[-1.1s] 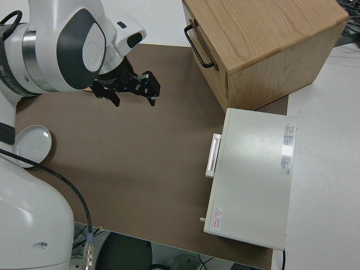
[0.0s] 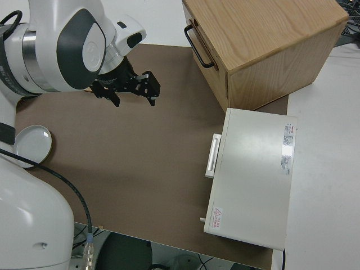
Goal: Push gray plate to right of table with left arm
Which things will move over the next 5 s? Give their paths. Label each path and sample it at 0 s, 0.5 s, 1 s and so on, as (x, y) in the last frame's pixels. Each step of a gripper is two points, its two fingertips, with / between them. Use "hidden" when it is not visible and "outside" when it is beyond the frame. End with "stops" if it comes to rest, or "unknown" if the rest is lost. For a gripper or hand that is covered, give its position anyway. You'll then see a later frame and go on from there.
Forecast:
gray plate: (32, 146) (32, 146) (32, 146) (32, 146) (32, 146) (32, 146) (33, 147) (42, 148) (55, 151) (68, 153) (86, 157)
left gripper: outside outside outside outside (16, 144)/(2, 148) (18, 146)/(11, 149) (18, 146)/(13, 148) (25, 148)/(21, 150) (37, 152)/(34, 154) (50, 156)/(46, 157) (68, 161)/(64, 162)

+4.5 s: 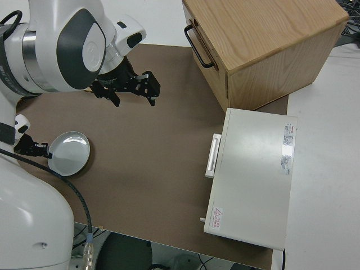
gray plate: (69, 154) (88, 158) (107, 162) (122, 165) (130, 166) (135, 166) stops
left gripper: (51, 156)/(47, 157) (69, 161)/(65, 163) (87, 166)/(84, 168) (102, 170)/(98, 171) (111, 171)/(105, 173) (113, 167)/(104, 170) (99, 157)/(85, 160) (86, 146)/(65, 150) (57, 132)/(35, 136) (27, 118)/(5, 122) outside

